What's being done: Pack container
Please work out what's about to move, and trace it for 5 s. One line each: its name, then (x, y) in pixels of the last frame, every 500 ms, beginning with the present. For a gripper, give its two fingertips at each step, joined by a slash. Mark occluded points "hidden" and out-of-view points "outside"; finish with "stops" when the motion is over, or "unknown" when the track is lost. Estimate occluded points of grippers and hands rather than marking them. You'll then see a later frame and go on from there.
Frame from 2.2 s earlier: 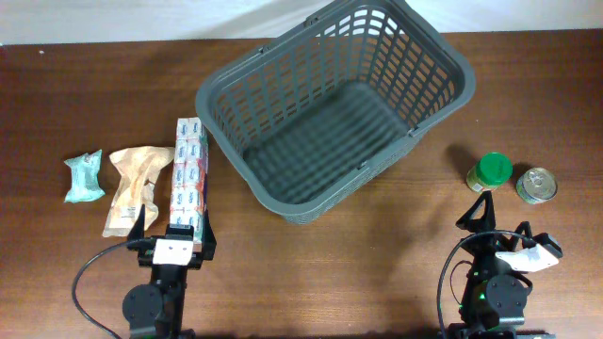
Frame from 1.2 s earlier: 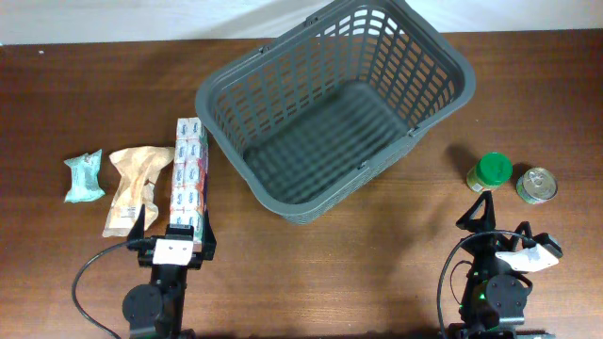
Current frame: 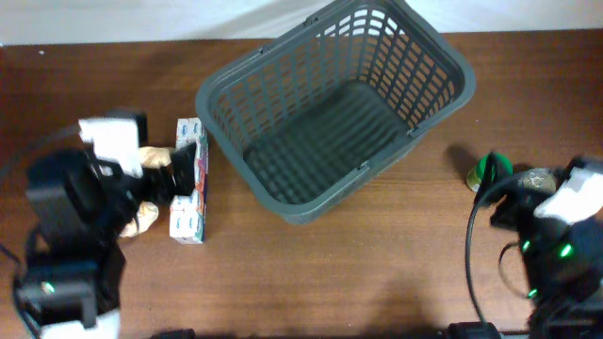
grey plastic basket: (334, 108) (334, 108) (334, 108) (333, 105) (331, 99) (328, 97) (329, 93) (335, 89) (344, 85) (349, 83) (350, 82)
robot's left gripper: (133, 141)/(192, 145) (156, 107)/(197, 118) (223, 187)/(223, 187) (287, 216)/(287, 216) (303, 218)/(303, 218) (302, 212)/(302, 212) (290, 203)/(290, 203) (271, 181)/(271, 181) (270, 166)/(270, 166) (280, 178)/(280, 178) (275, 155)/(275, 155)
robot's right gripper: (494, 155)/(555, 169) (469, 117)/(520, 118) (471, 62)/(474, 62) (466, 62)/(466, 62) (446, 71)/(446, 71) (434, 80)/(434, 80) (436, 94)/(436, 94) (437, 102)/(437, 102) (438, 109)/(438, 109) (439, 103)/(439, 103) (438, 109)/(438, 109)

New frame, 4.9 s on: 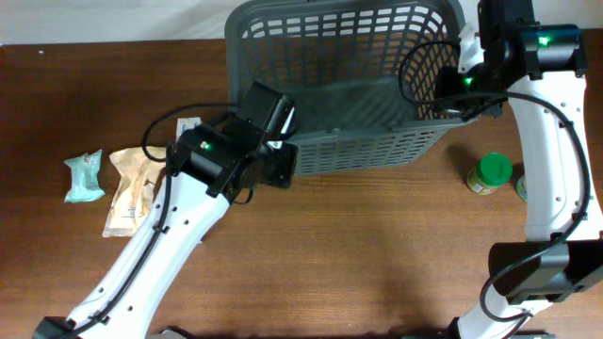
grey plastic basket: (350, 82) (354, 81) (356, 81) (356, 81) (356, 81) (349, 81) (341, 81) (334, 81) stops
robot's left gripper: (276, 161)/(276, 161) (260, 149)/(260, 149) (213, 136)/(217, 137) (129, 132)/(152, 129) (122, 142)/(146, 138) (122, 143)/(148, 140) (129, 143)/(154, 140) (109, 149)/(169, 142) (125, 172)/(171, 164) (144, 171)/(188, 164) (171, 180)/(209, 180)
robot's right gripper: (438, 108)/(439, 108) (437, 110)/(437, 110) (463, 46)/(463, 46) (533, 45)/(533, 46) (493, 64)/(493, 64) (480, 51)/(480, 51) (460, 51)/(460, 51) (470, 54)/(470, 54) (510, 58)/(537, 77) outside outside

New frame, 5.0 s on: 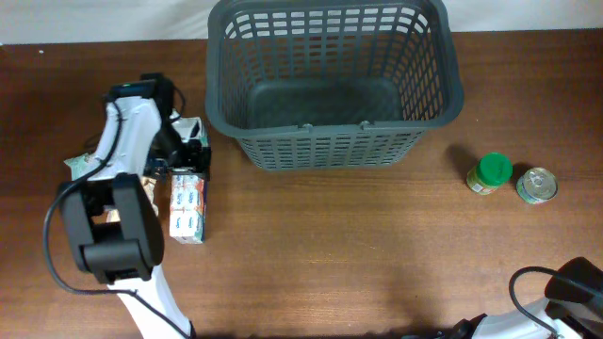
multicolour tissue multipack: (189, 180) (187, 179) (150, 106) (237, 44) (341, 49) (330, 84) (327, 92) stops
beige pouch: (137, 189) (137, 189) (137, 189) (137, 189) (137, 189) (137, 189) (137, 189) (137, 189) (137, 189) (134, 187) (113, 101)
robot's left gripper: (171, 180)/(209, 180) (190, 183)/(194, 184) (147, 100)/(154, 100) outside (328, 53)/(328, 61) (324, 55)/(328, 99) (220, 11)/(262, 65) (130, 136)/(167, 139) (124, 191)/(161, 188) (123, 193)/(155, 191) (111, 129)/(111, 129)

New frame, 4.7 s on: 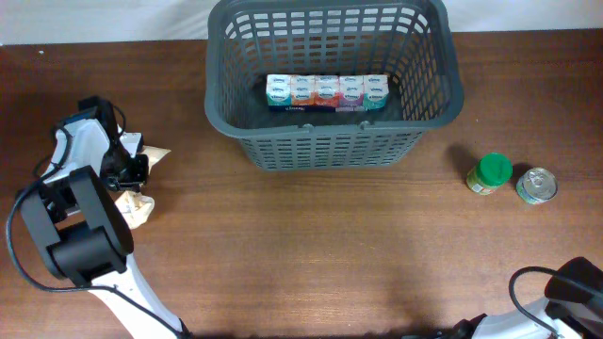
beige pouch: (133, 186) (100, 45) (313, 41) (340, 101) (351, 127) stops
small teal packet: hidden (85, 176) (85, 176) (85, 176) (85, 176) (85, 176) (85, 176) (85, 176) (87, 177) (120, 92) (252, 36)
robot's left gripper: (136, 191)/(137, 191) (104, 27)/(104, 27) (308, 29)/(308, 29) (362, 111)/(362, 111) (311, 66)/(329, 110) (95, 38)/(147, 63) (64, 190)/(101, 183) (58, 179)/(91, 170) (86, 184)/(93, 182) (85, 109)/(86, 109) (296, 4)/(296, 6)

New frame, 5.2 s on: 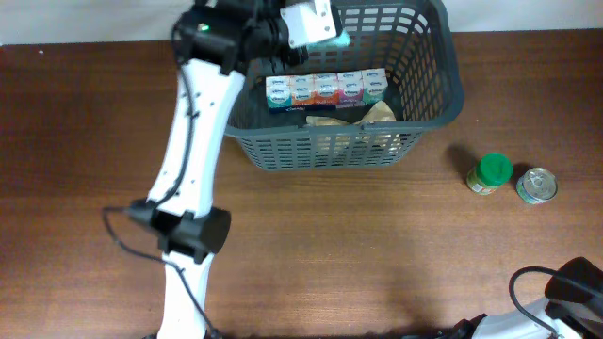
small teal packet: (326, 36) (305, 117) (293, 124) (281, 132) stops
robot's left gripper: (306, 33)/(306, 34) (296, 120)/(296, 121) (281, 78)/(303, 115) (85, 14)/(151, 21) (48, 57)/(108, 46) stops
robot's right gripper: outside outside outside outside outside (556, 165)/(587, 201) (524, 159)/(561, 186) (518, 175)/(555, 201) (516, 174)/(552, 200) (522, 181)/(555, 210) (523, 182)/(554, 210)

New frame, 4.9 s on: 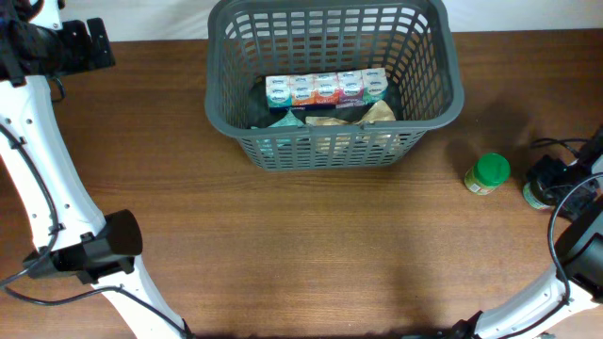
small tin can: (542, 192) (541, 192) (539, 193) (536, 193) hidden hidden (370, 106) (360, 108) (350, 110) stops
robot's right gripper: (526, 183)/(557, 213) (522, 182)/(552, 209) (527, 186)/(548, 205) (524, 185)/(544, 204) (600, 76)/outside (400, 23)/(436, 18) (357, 97)/(383, 92) (381, 41)/(428, 34) (577, 88)/outside (485, 151)/(524, 173) (464, 170)/(501, 190)

